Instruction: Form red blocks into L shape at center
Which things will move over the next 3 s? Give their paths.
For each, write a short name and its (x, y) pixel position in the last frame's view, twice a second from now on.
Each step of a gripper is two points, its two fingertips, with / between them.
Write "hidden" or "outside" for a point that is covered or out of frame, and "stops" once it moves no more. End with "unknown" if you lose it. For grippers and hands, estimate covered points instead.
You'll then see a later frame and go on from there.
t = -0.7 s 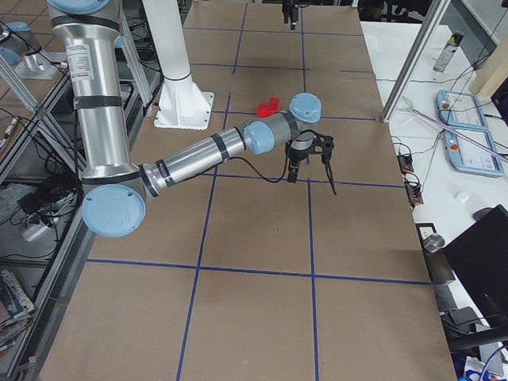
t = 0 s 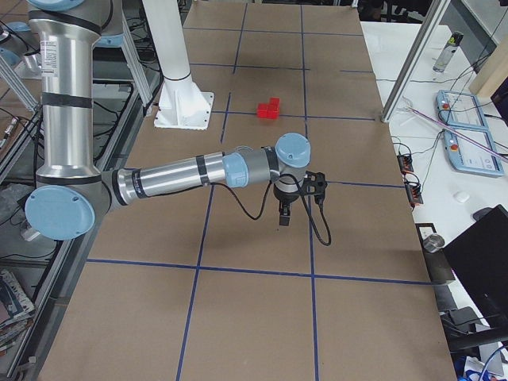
robot's left gripper: outside/(289, 5) outside outside stops
robot's right gripper: (287, 193)/(285, 217) (279, 209)/(277, 235) (278, 214)/(277, 241) (275, 220)/(273, 247) (272, 224)/(270, 251) stops

